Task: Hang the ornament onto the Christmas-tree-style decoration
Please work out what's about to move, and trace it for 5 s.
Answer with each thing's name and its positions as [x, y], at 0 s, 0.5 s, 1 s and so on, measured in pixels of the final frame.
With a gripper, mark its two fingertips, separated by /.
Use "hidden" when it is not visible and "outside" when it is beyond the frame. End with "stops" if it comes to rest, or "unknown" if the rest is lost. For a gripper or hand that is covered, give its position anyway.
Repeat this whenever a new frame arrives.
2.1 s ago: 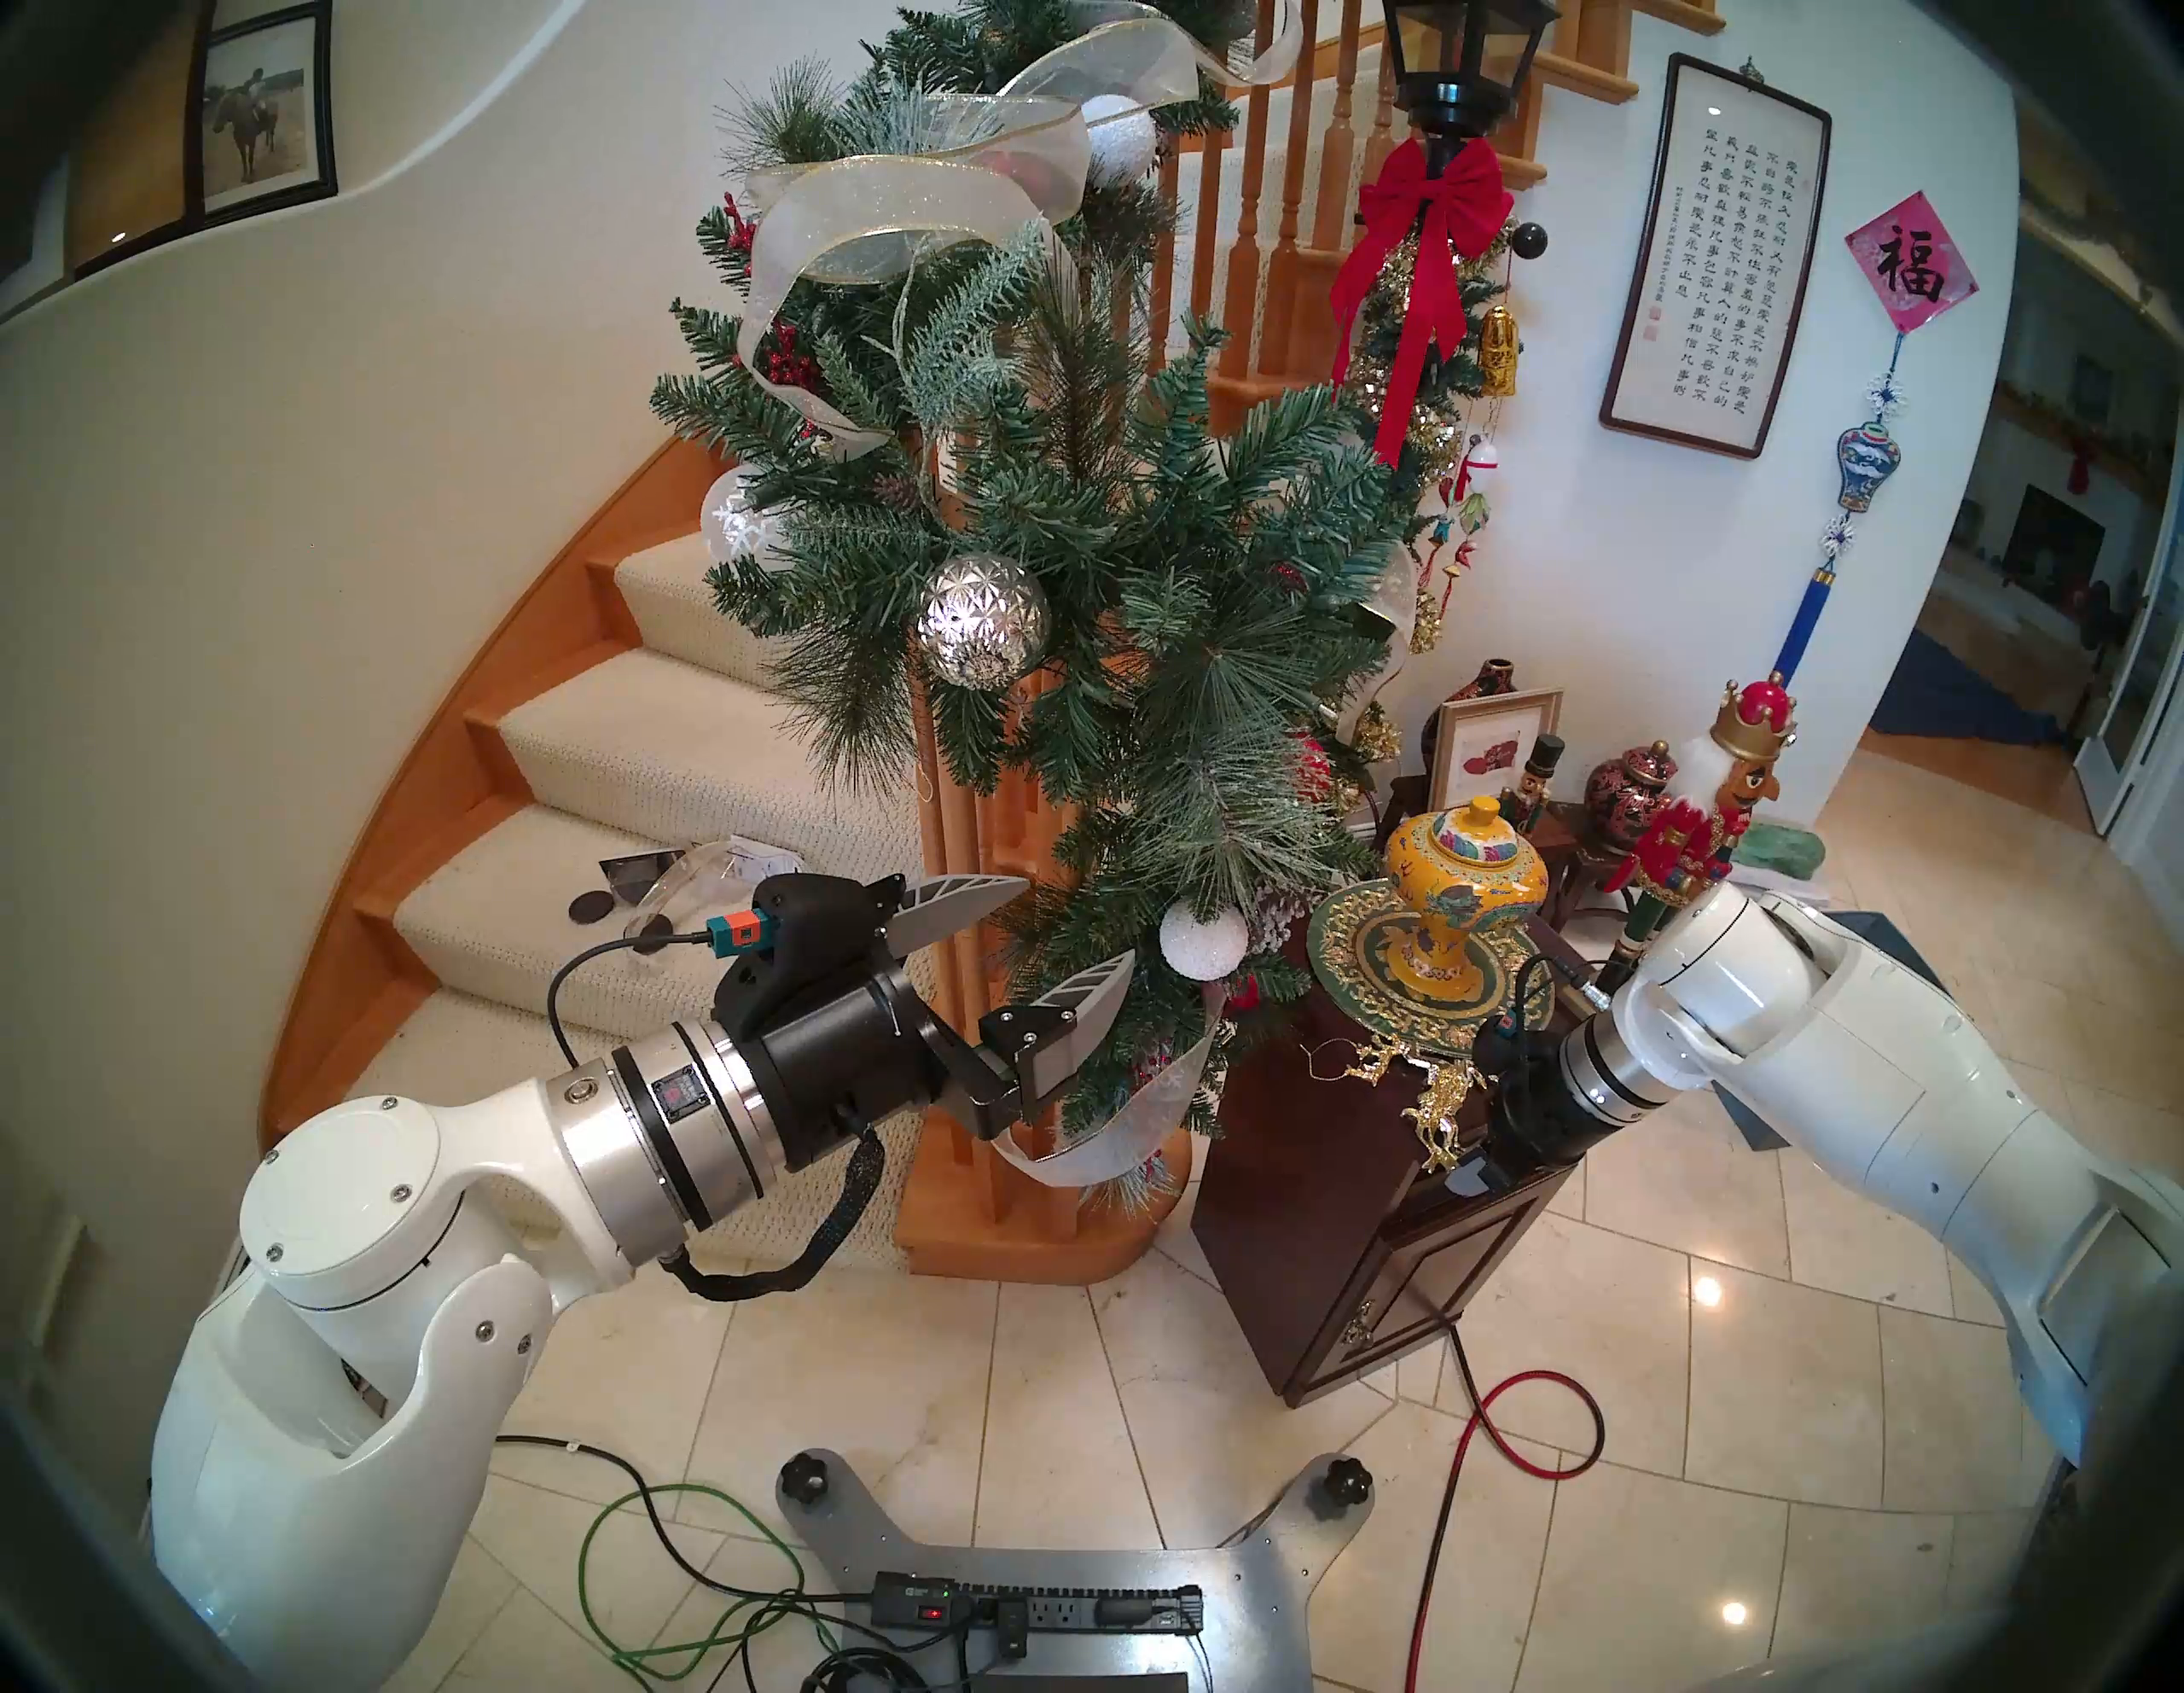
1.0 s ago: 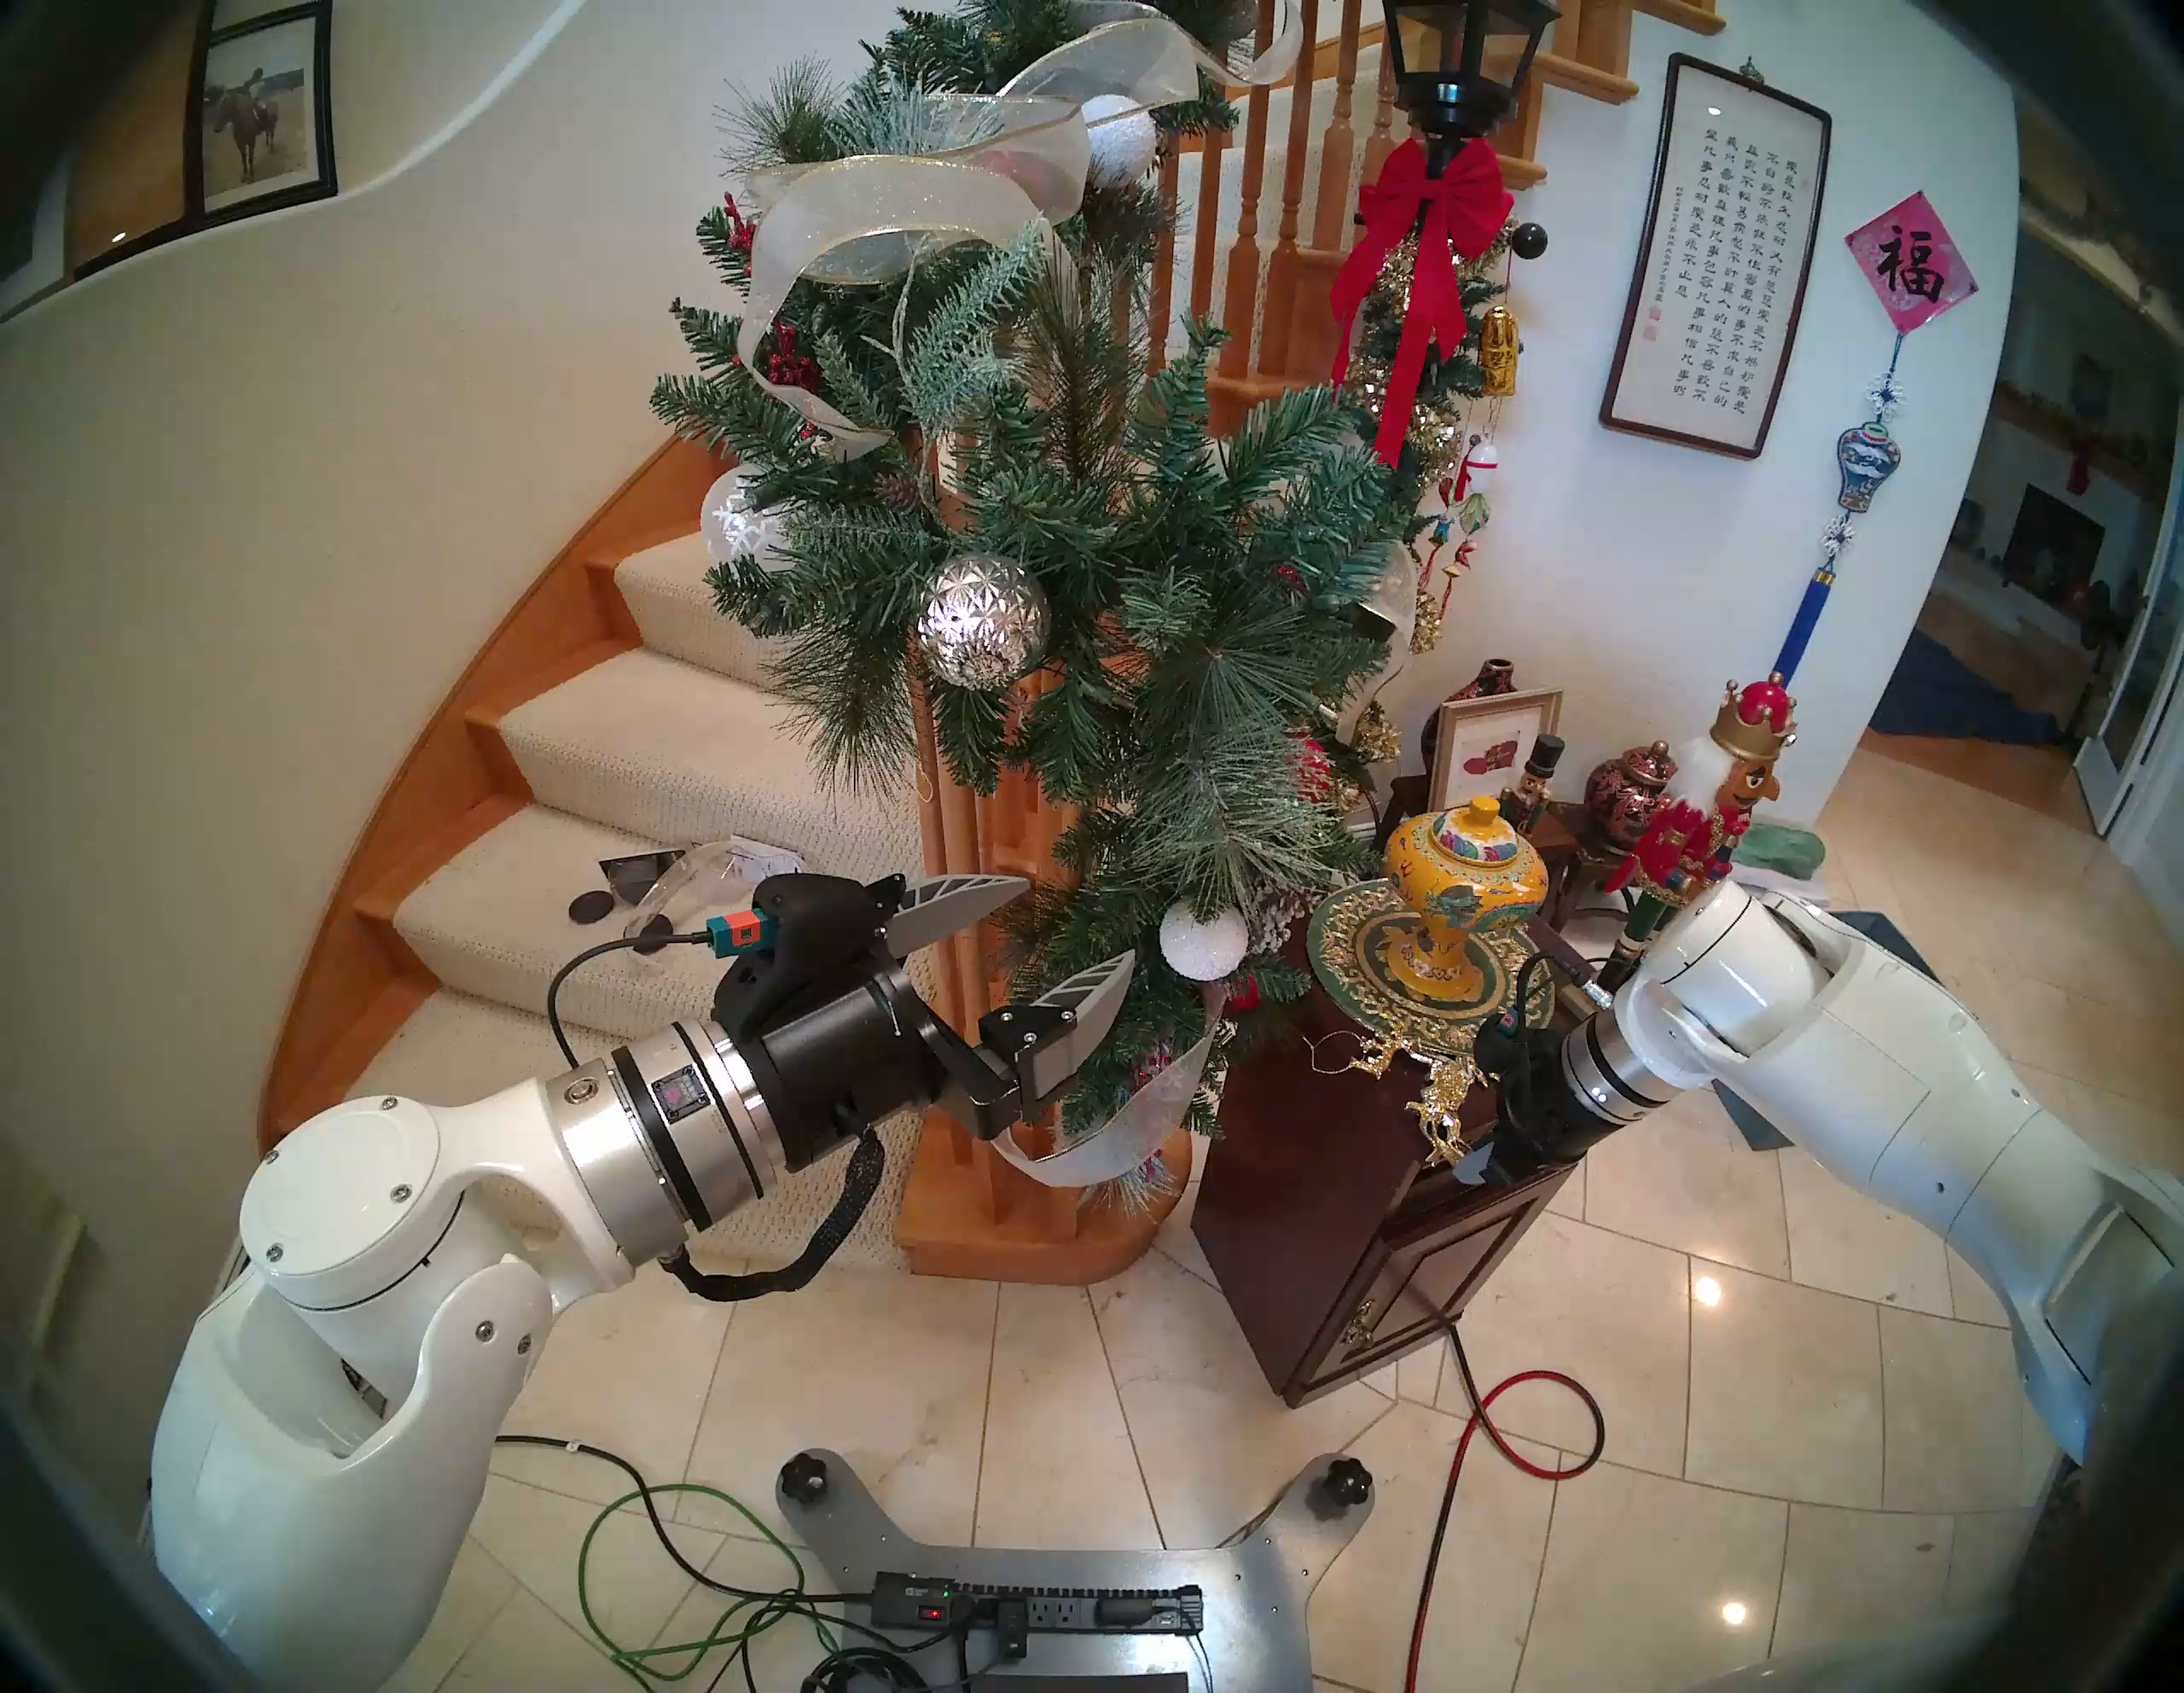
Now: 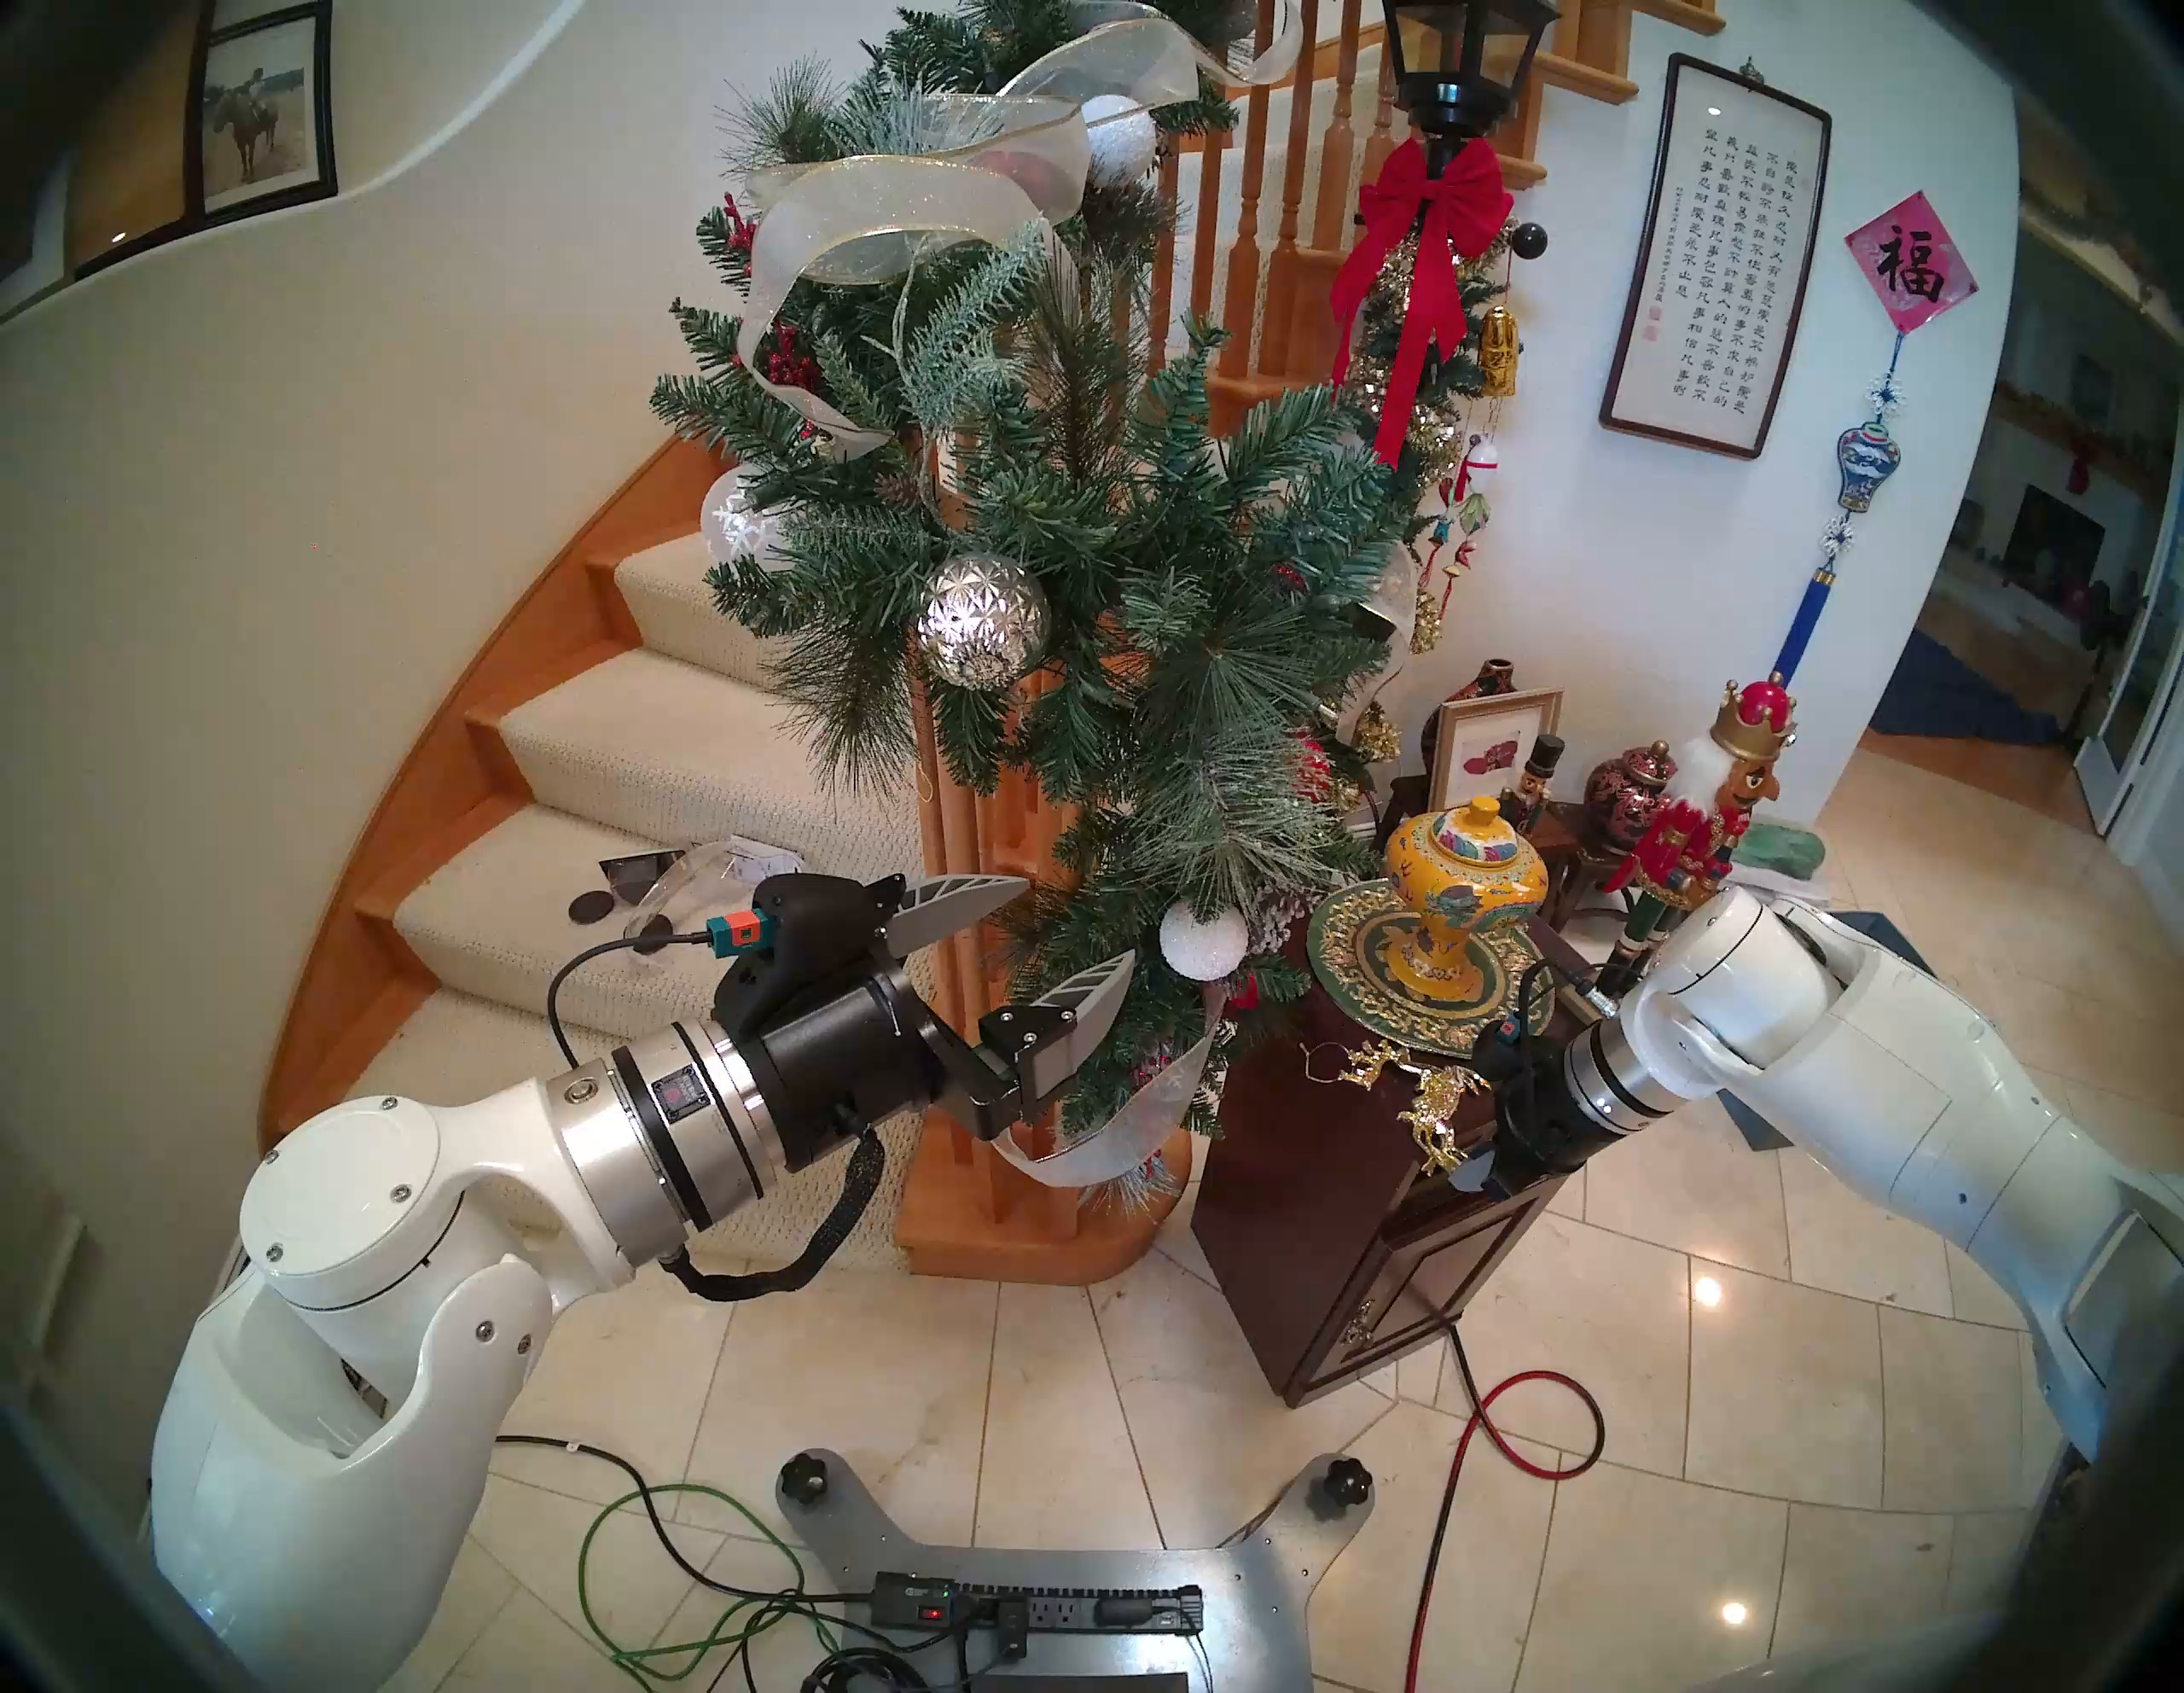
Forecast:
gold reindeer ornament: [1423, 1099] [1422, 1098] [1420, 1096] [1433, 1083] [1454, 1071] [1483, 1057] [1513, 1036] [1543, 1015] [1574, 986] [1599, 952] [1620, 921]
robot's right gripper: [1492, 1154]/[1485, 1164] [1492, 1146]/[1485, 1156] [1501, 1146]/[1495, 1154] [1514, 1130]/[1508, 1139] [1536, 1127]/[1530, 1135] [1567, 1127]/[1562, 1135] [1604, 1106]/[1598, 1114] [1632, 1070]/[1627, 1078] [1675, 1041]/[1670, 1049] [1708, 1012]/[1703, 1020] [1734, 989]/[1730, 997]

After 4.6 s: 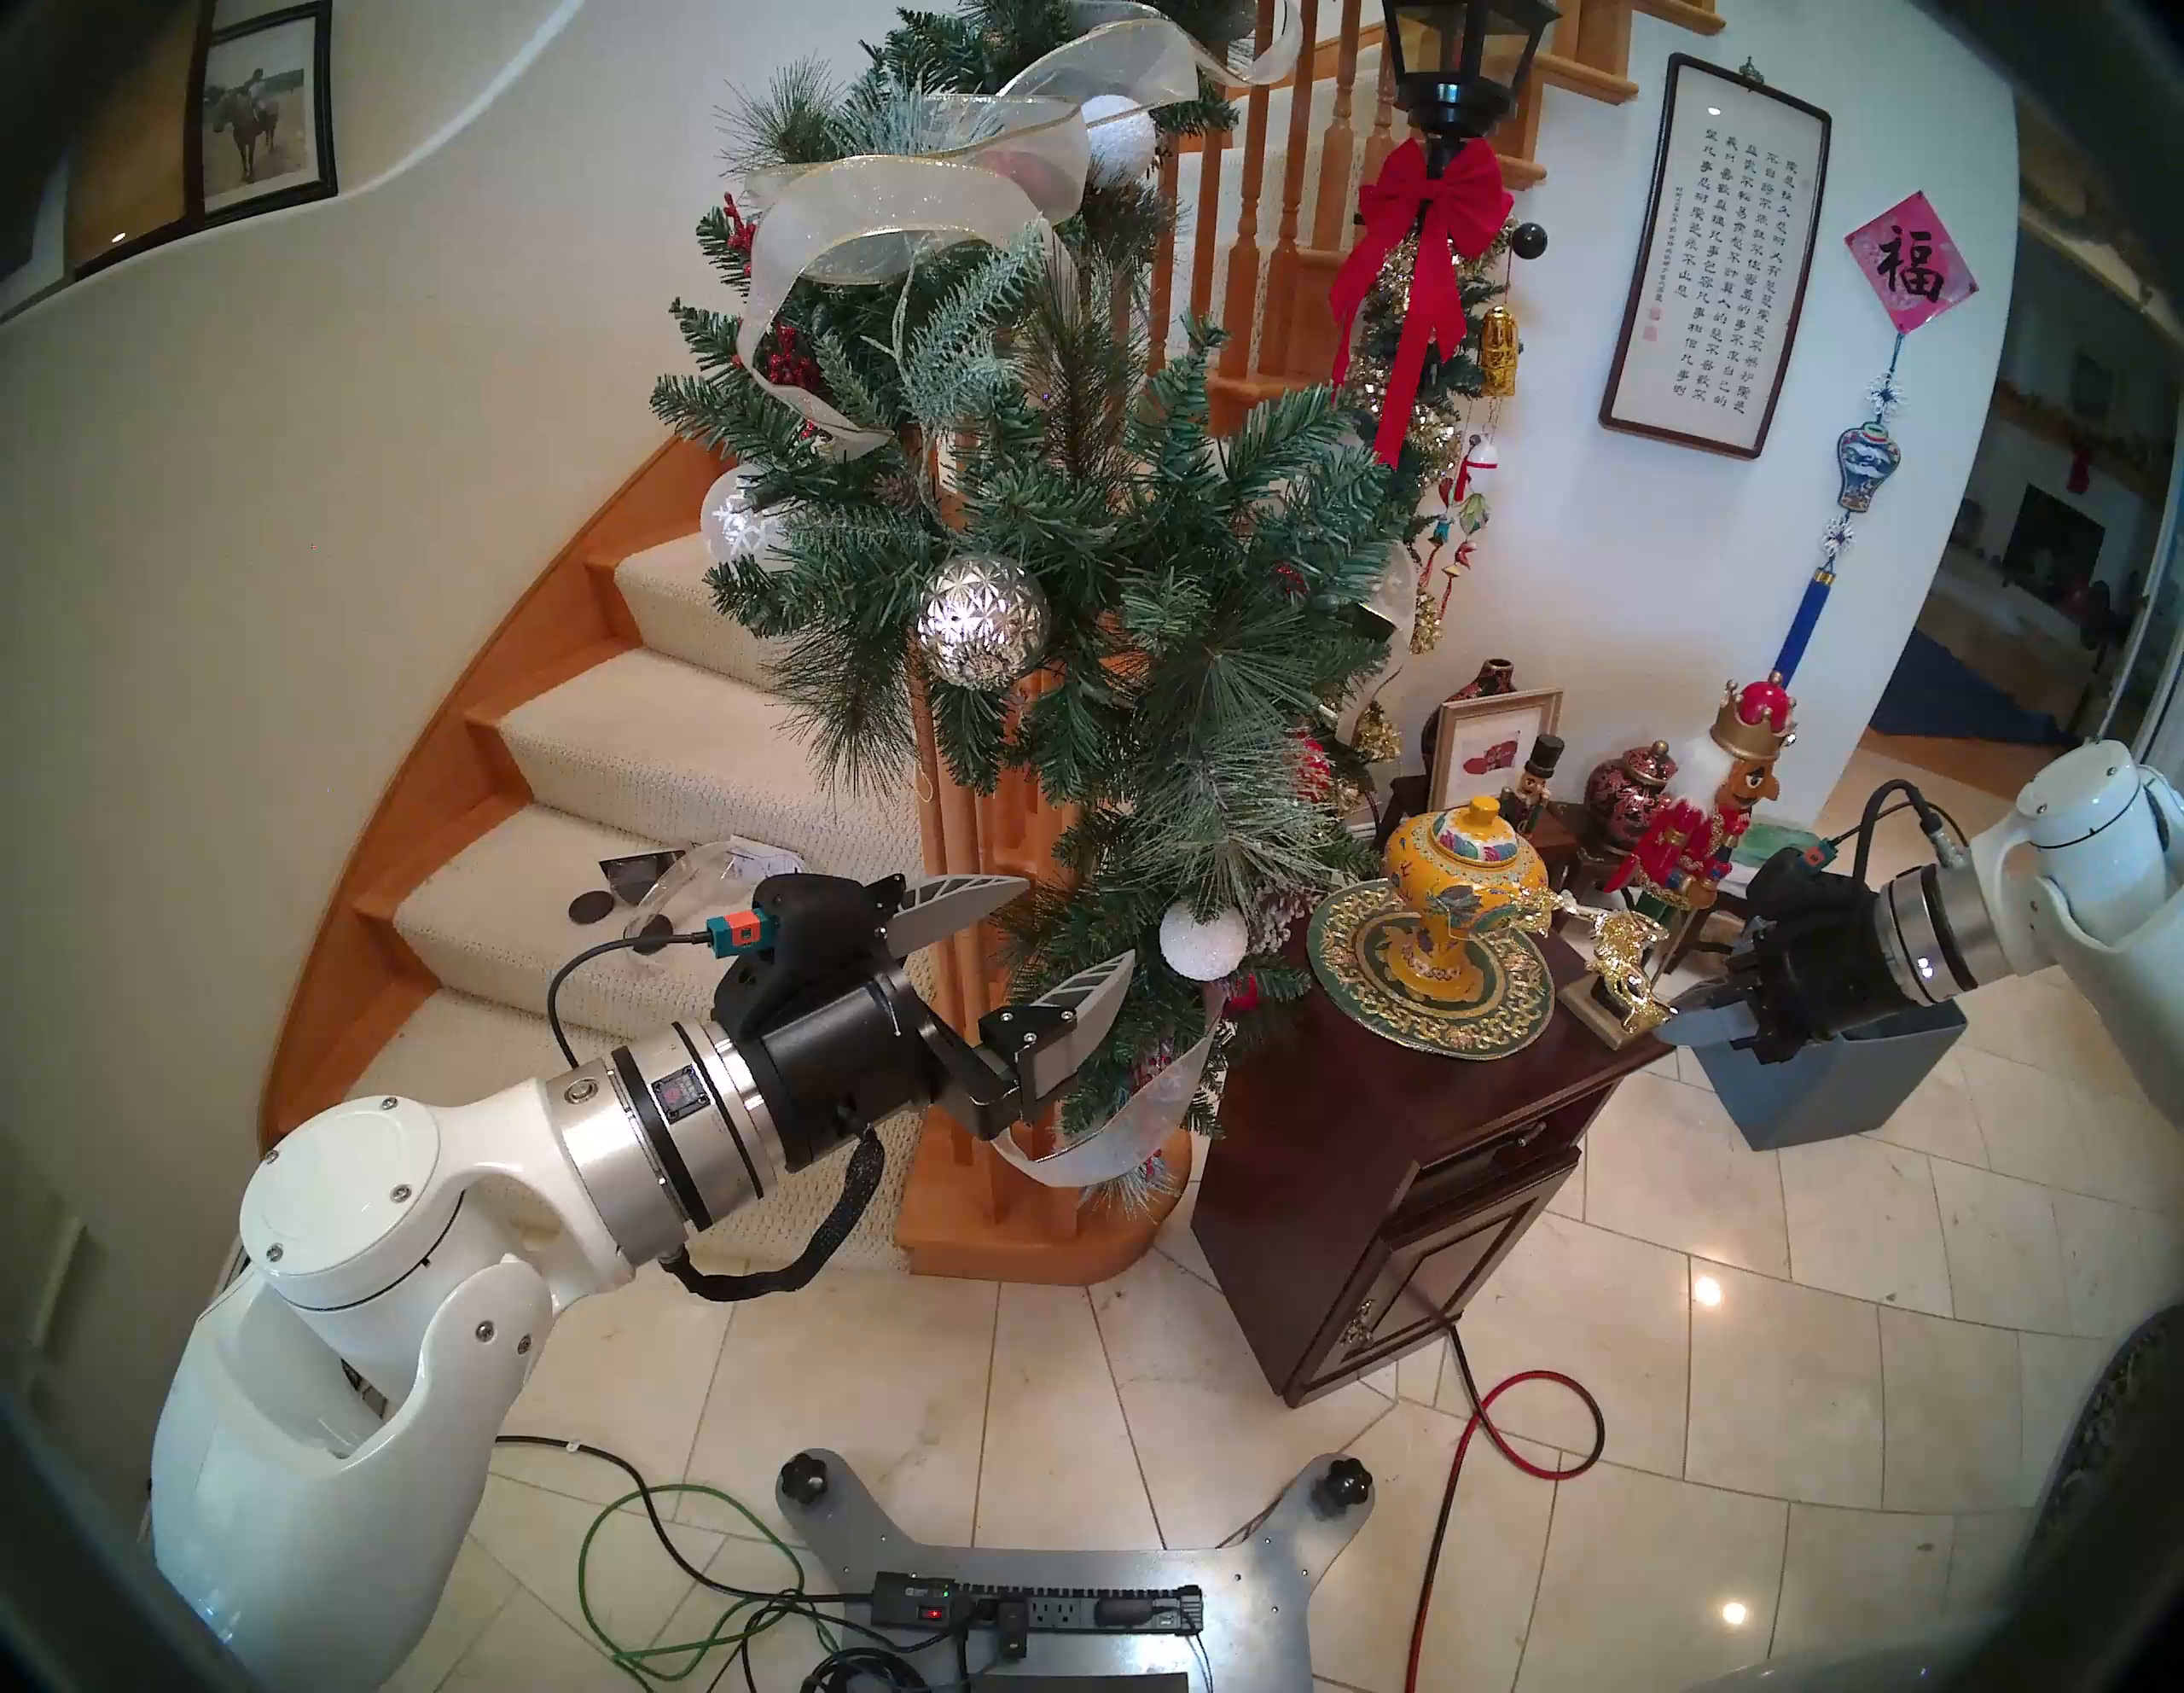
gold reindeer ornament: [1604, 946] [1624, 915] [1628, 862] [1640, 803] [1681, 723] [1687, 665] [1685, 610] [1710, 559] [1682, 543] [1652, 519] [1637, 478]
robot's right gripper: [1712, 1009]/[1708, 1018] [1736, 987]/[1732, 995] [1738, 953]/[1734, 962] [1756, 895]/[1752, 903] [1792, 817]/[1788, 823] [1801, 767]/[1798, 773] [1807, 709]/[1804, 715] [1834, 670]/[1831, 675] [1817, 667]/[1815, 673] [1796, 640]/[1795, 646] [1798, 594]/[1798, 601]

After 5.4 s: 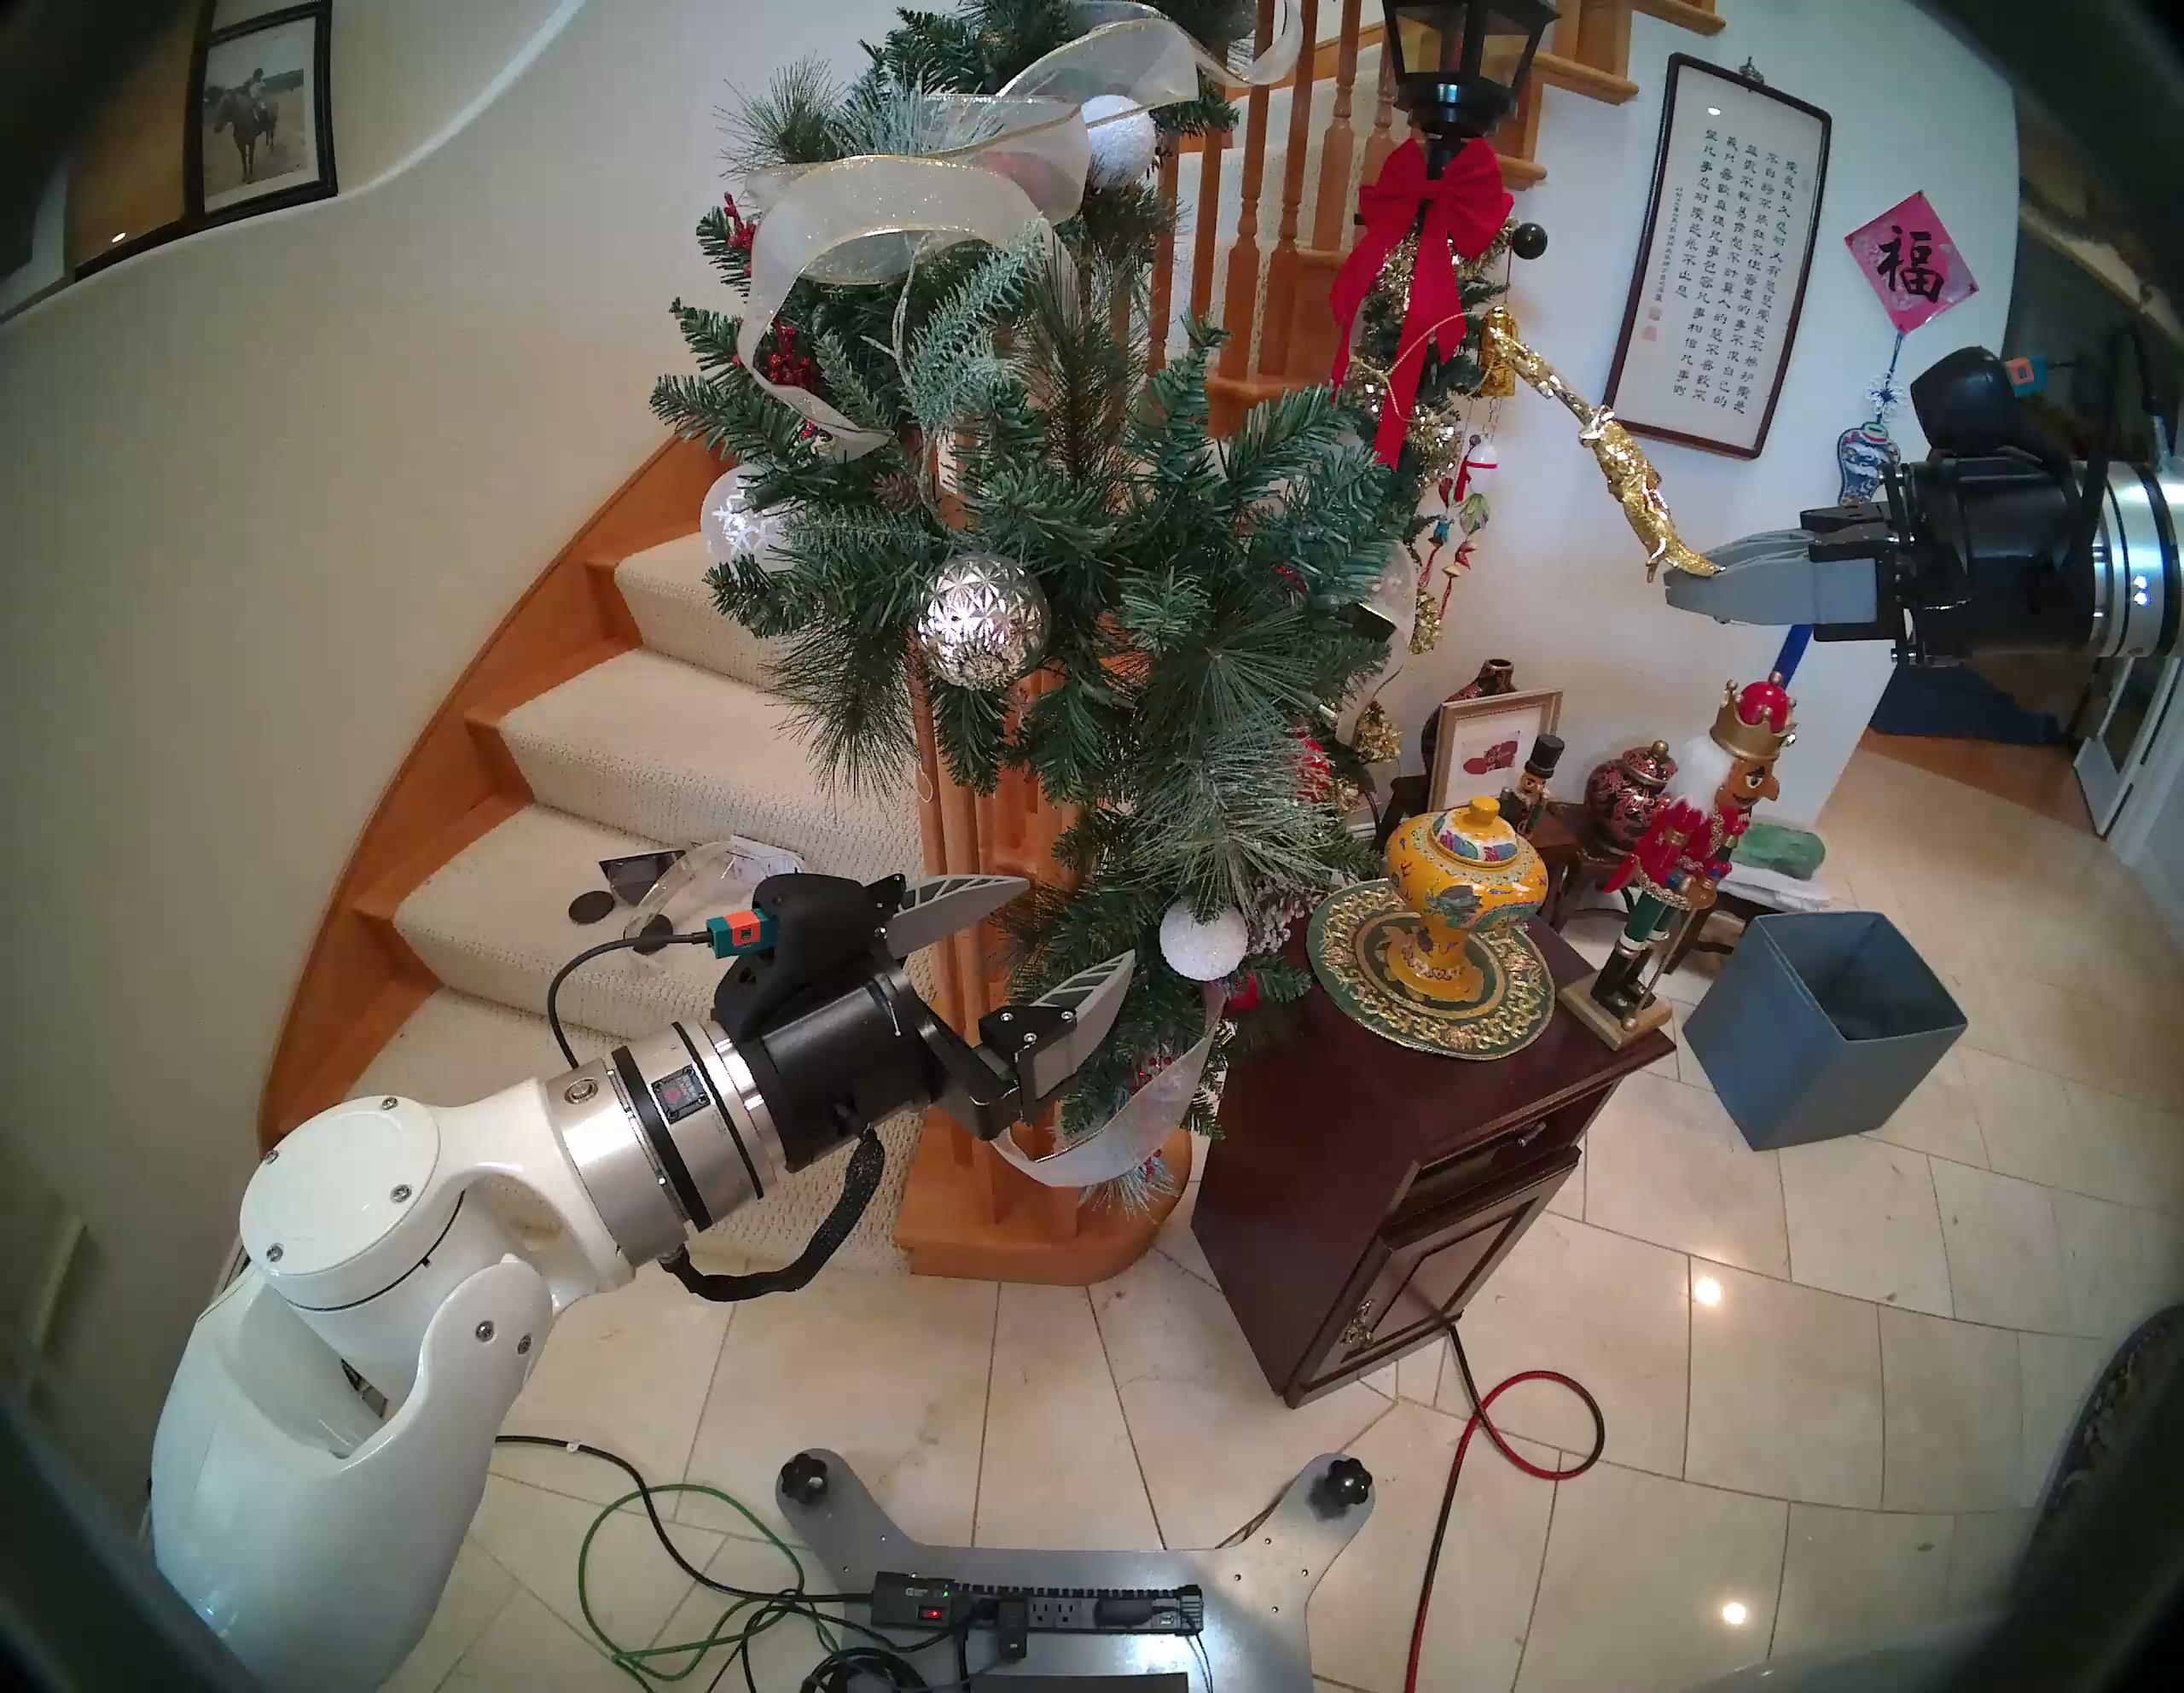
gold reindeer ornament: [1604, 451] [1577, 423] [1525, 428] [1474, 433] [1455, 436] [1439, 426] [1425, 407] [1426, 393] [1438, 381] [1437, 367] [1432, 353]
robot's right gripper: [1776, 577]/[1777, 585] [1758, 549]/[1760, 557] [1742, 536]/[1745, 546] [1693, 572]/[1699, 584] [1651, 578]/[1654, 589] [1644, 550]/[1643, 560] [1622, 530]/[1621, 540] [1608, 517]/[1605, 528] [1610, 506]/[1606, 516] [1597, 492]/[1592, 501] [1593, 479]/[1588, 487]

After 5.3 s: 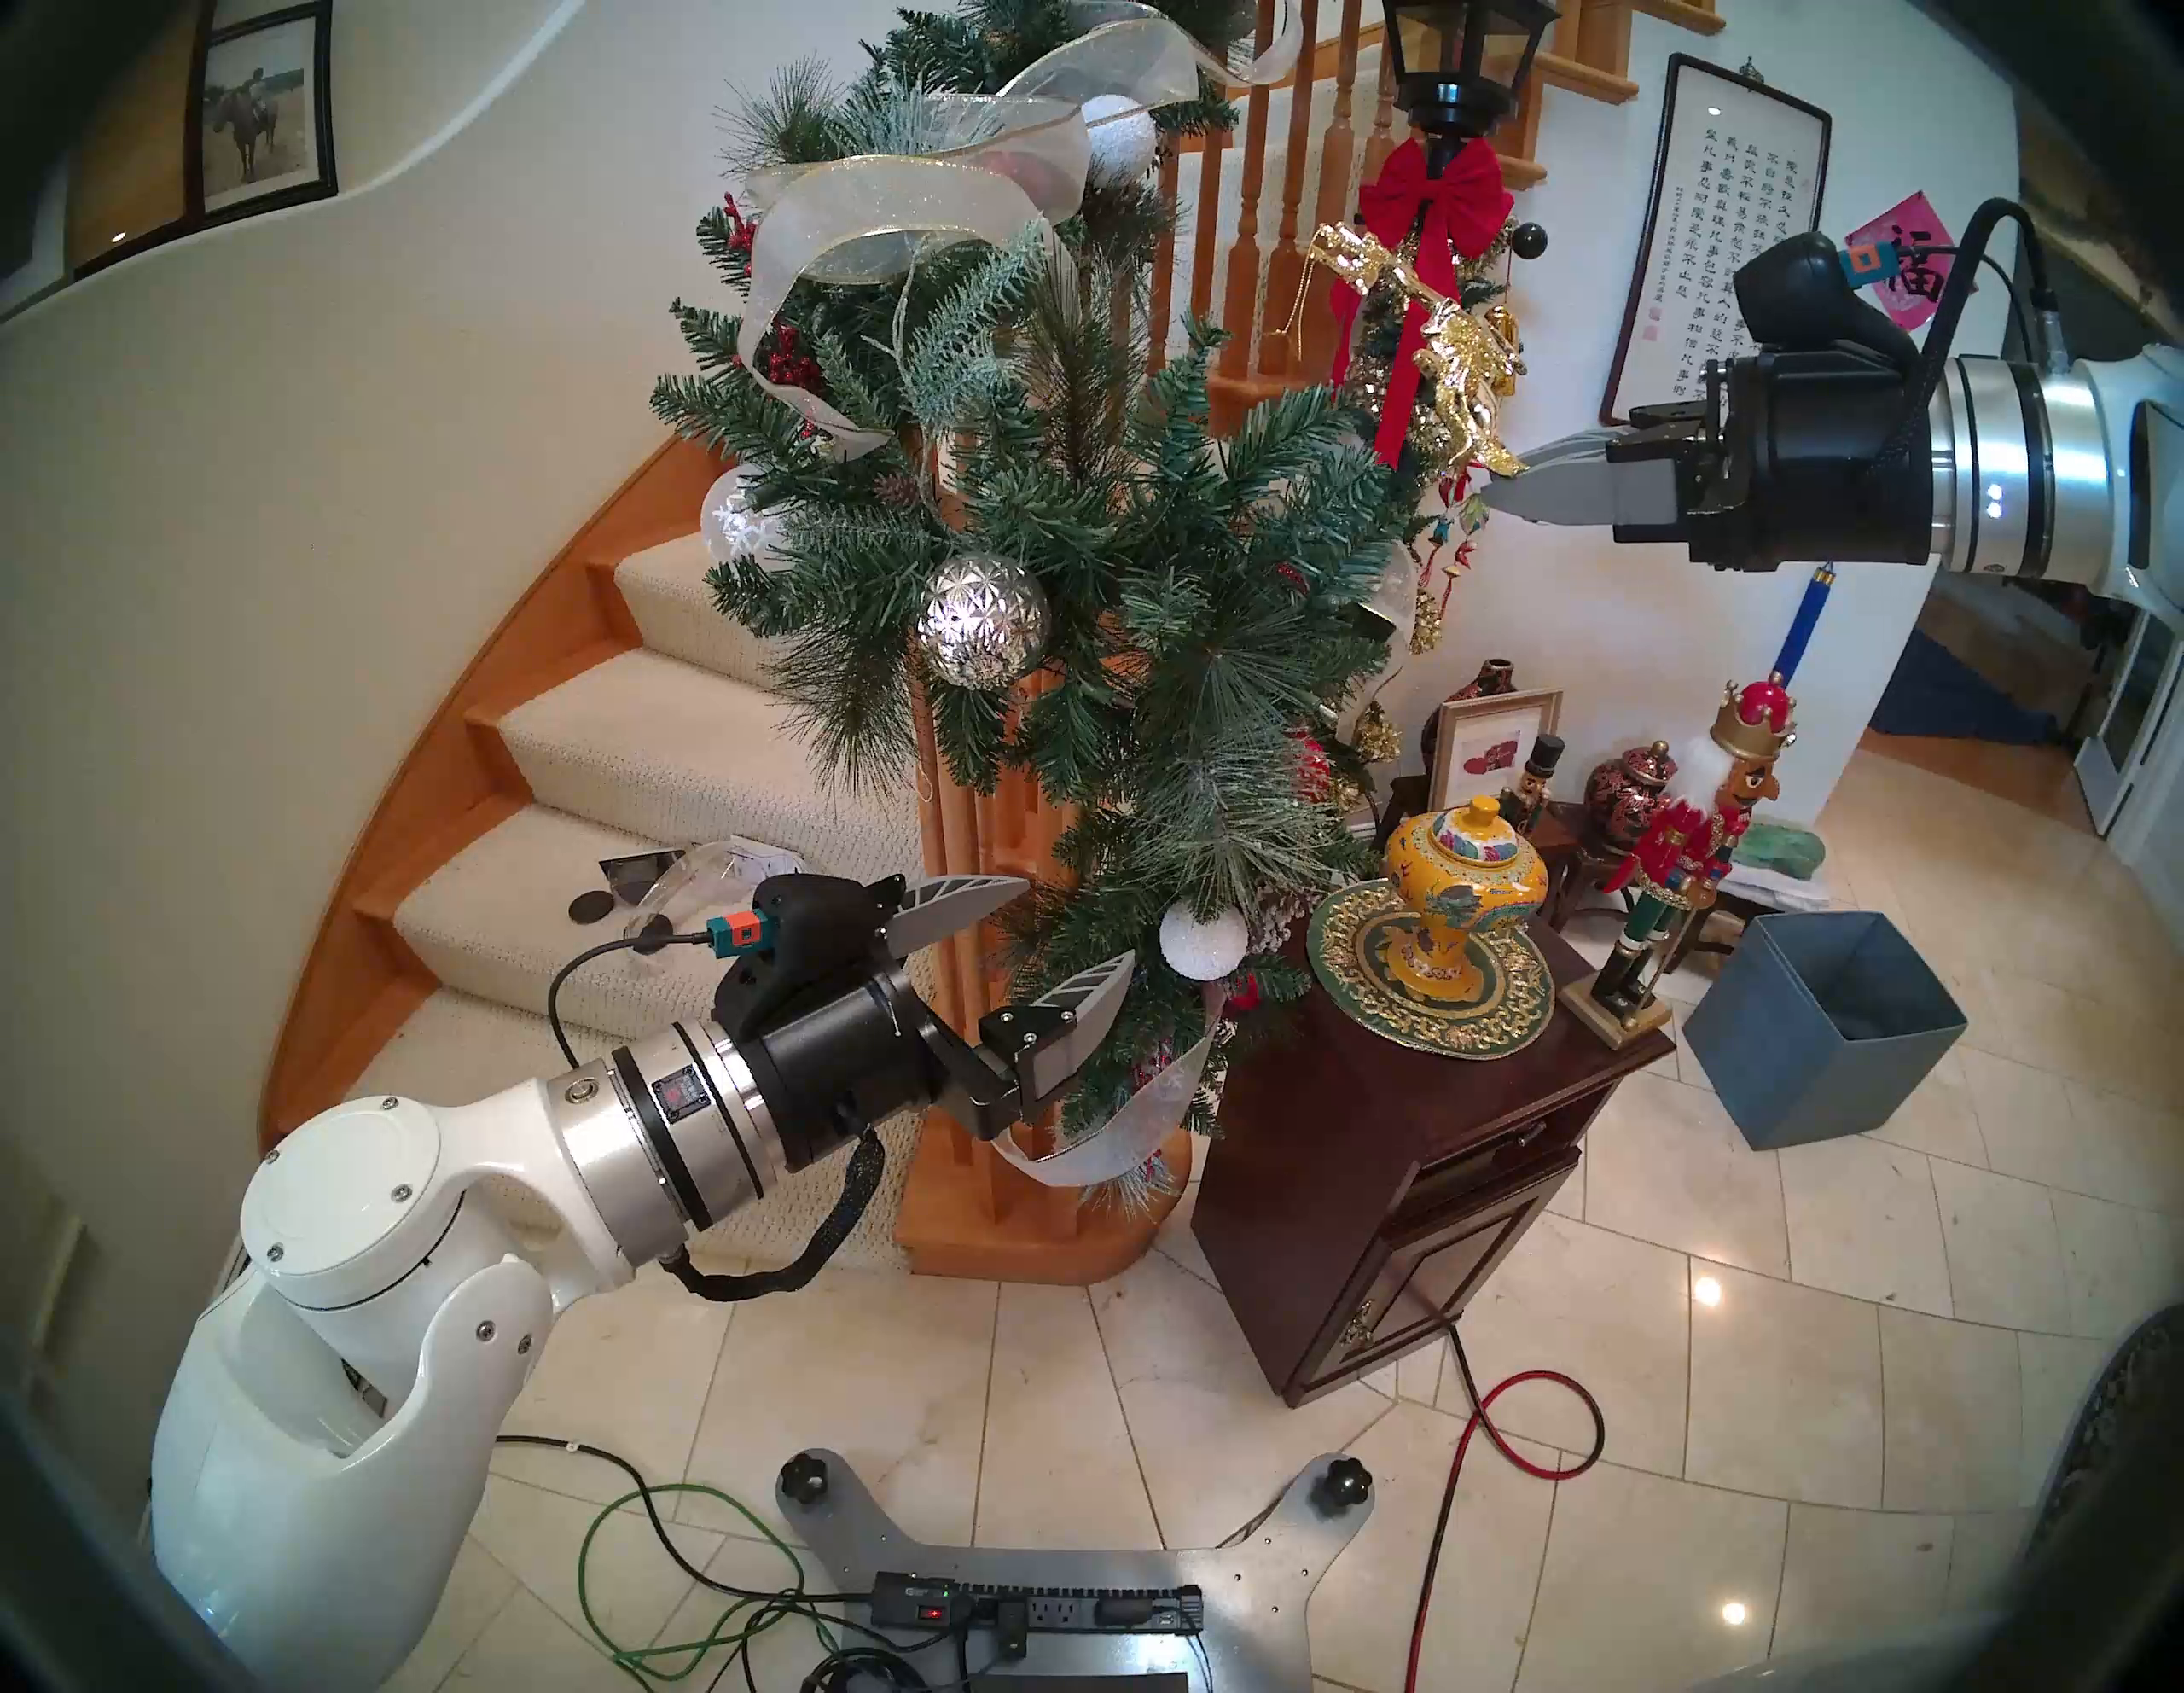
gold reindeer ornament: [1430, 345] [1402, 357] [1382, 361] [1373, 351] [1364, 341] [1353, 335] [1346, 339] [1347, 339] [1341, 335] [1330, 331] [1318, 326]
robot's right gripper: [1592, 474]/[1587, 481] [1575, 484]/[1569, 492] [1546, 496]/[1541, 504] [1537, 488]/[1531, 496] [1523, 484]/[1516, 492] [1511, 475]/[1504, 483] [1497, 481]/[1489, 489] [1493, 483]/[1485, 490] [1488, 477]/[1480, 484] [1458, 490]/[1450, 497] [1453, 483]/[1445, 490]

